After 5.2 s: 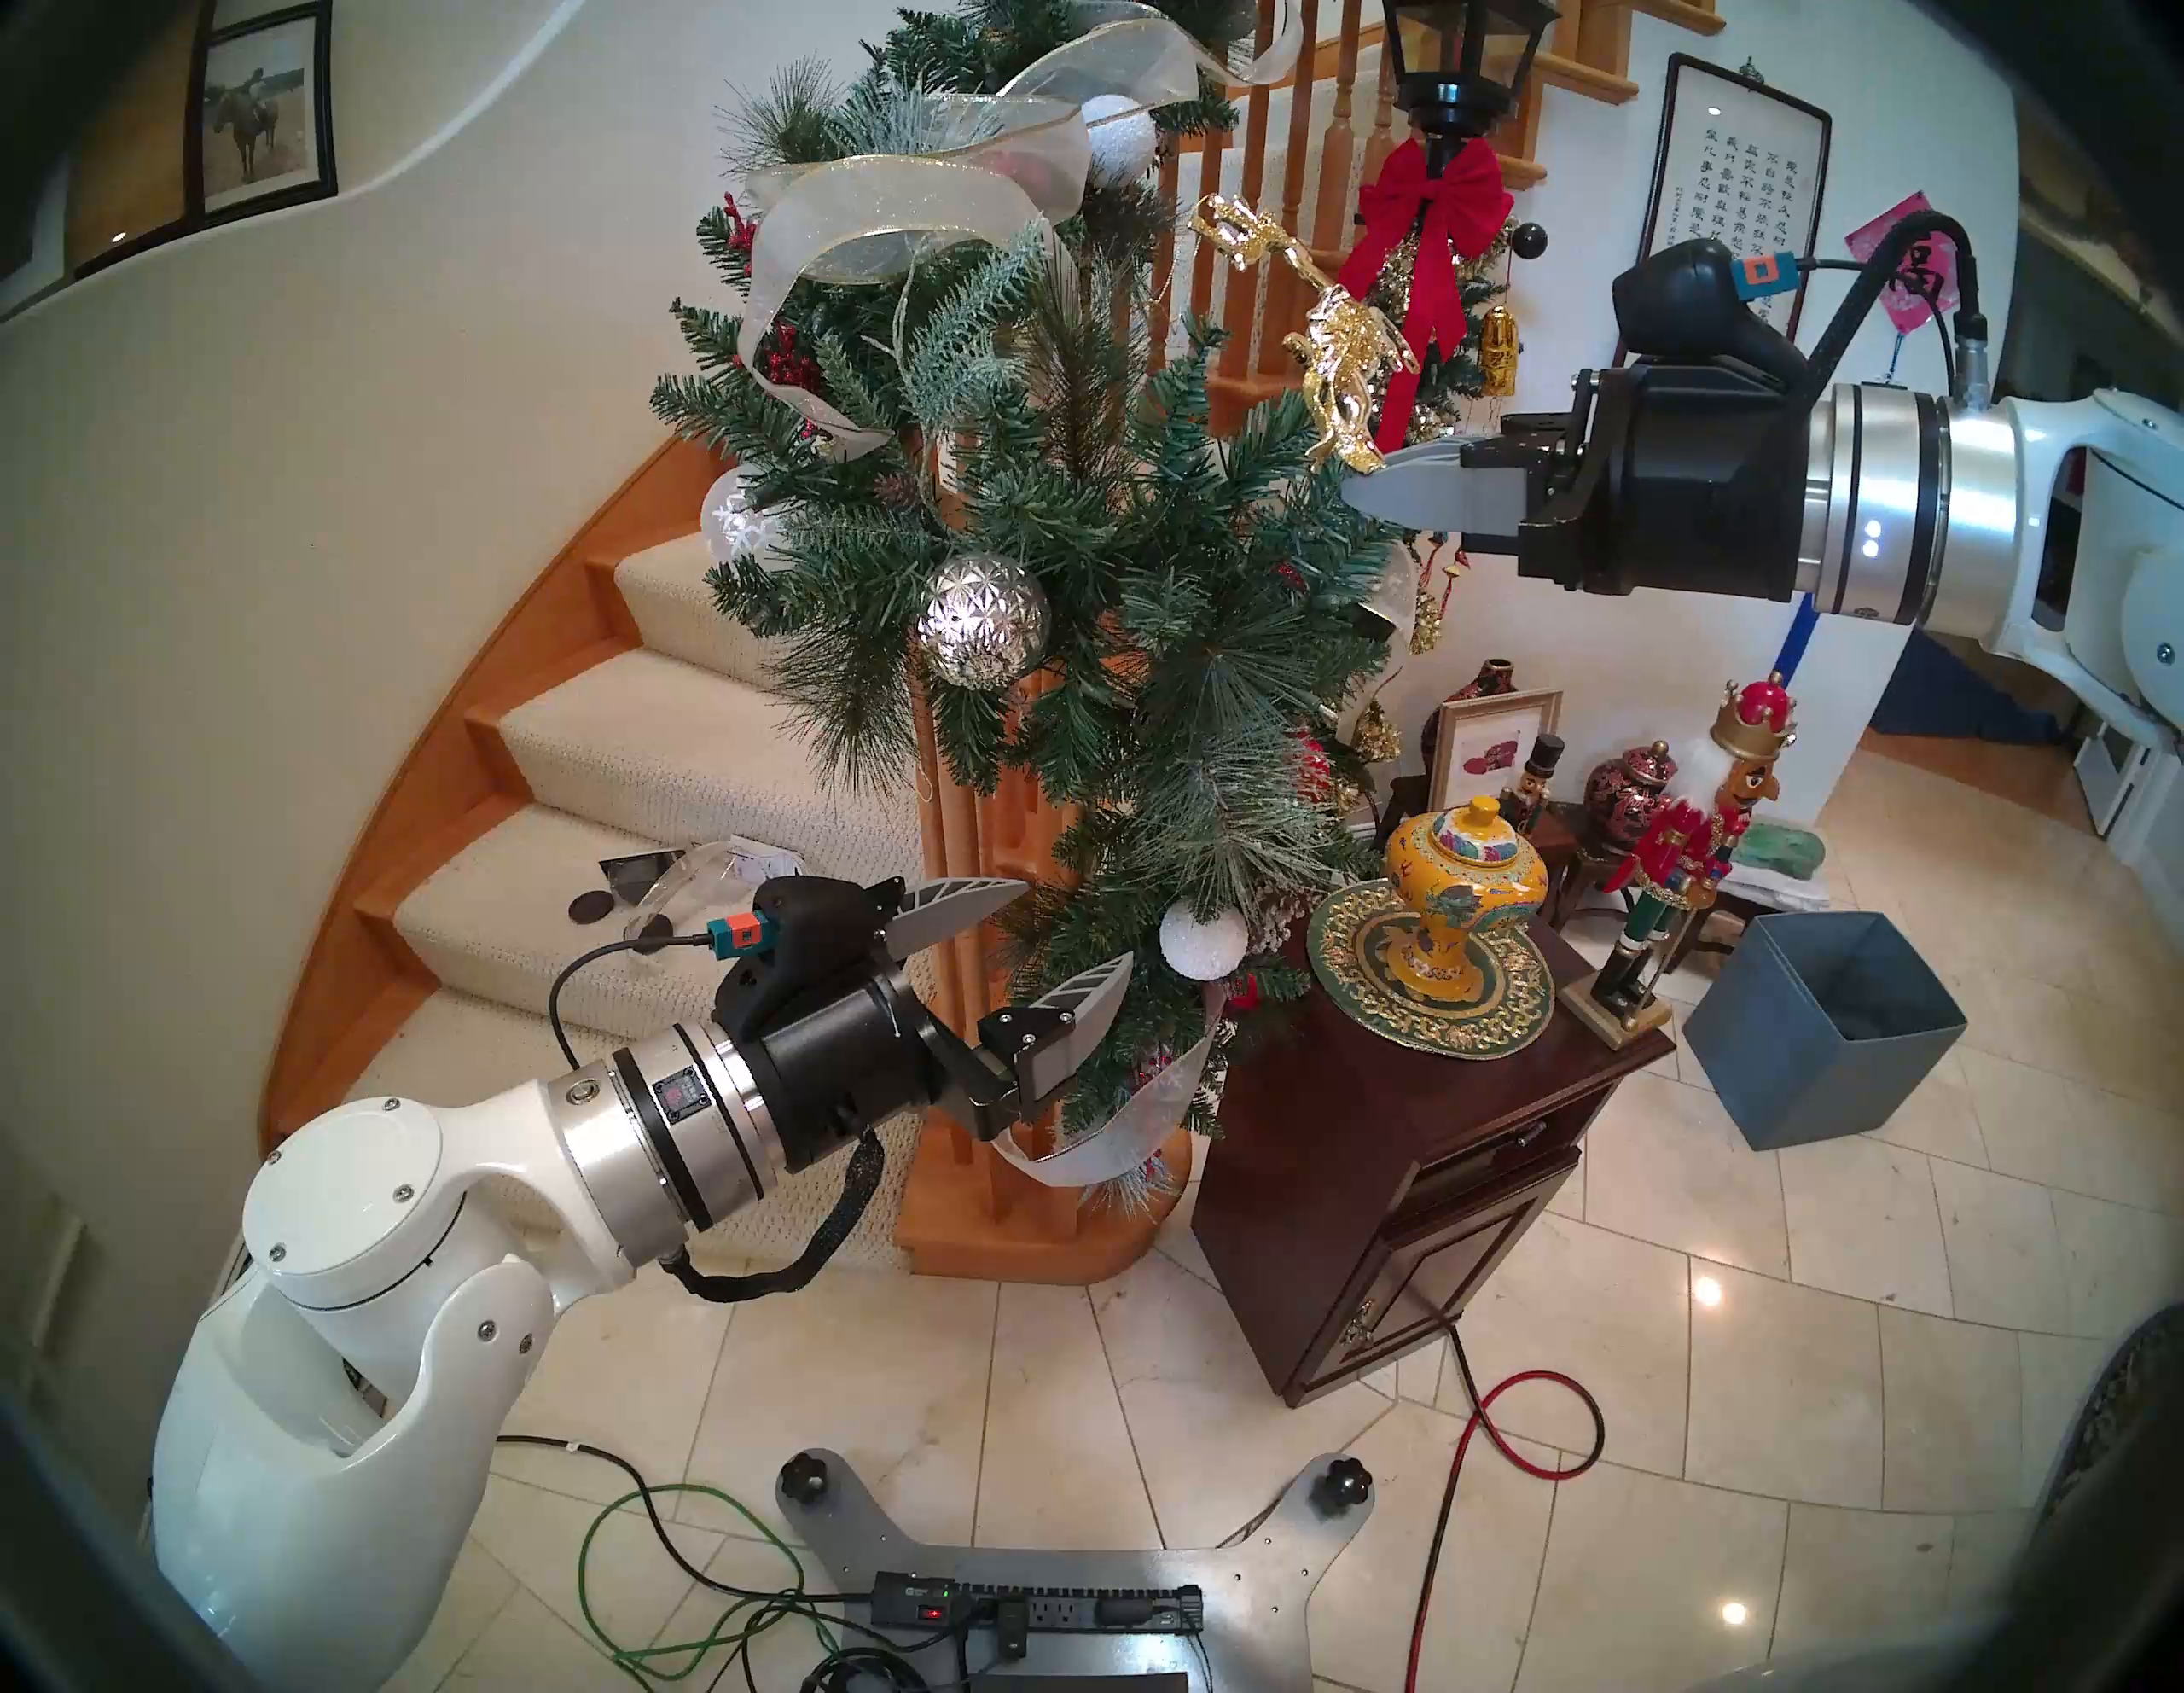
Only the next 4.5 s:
gold reindeer ornament: [1314, 324] [1315, 331] [1317, 338] [1314, 338] [1314, 341] [1324, 348] [1341, 362] [1348, 389] [1307, 416] [1290, 406]
robot's right gripper: [1454, 480]/[1446, 486] [1454, 481]/[1446, 488] [1450, 488]/[1442, 494] [1441, 490]/[1432, 496] [1437, 492]/[1428, 498] [1441, 497]/[1431, 502] [1452, 503]/[1443, 508] [1452, 524]/[1442, 528] [1418, 558]/[1408, 563] [1404, 556]/[1394, 562]

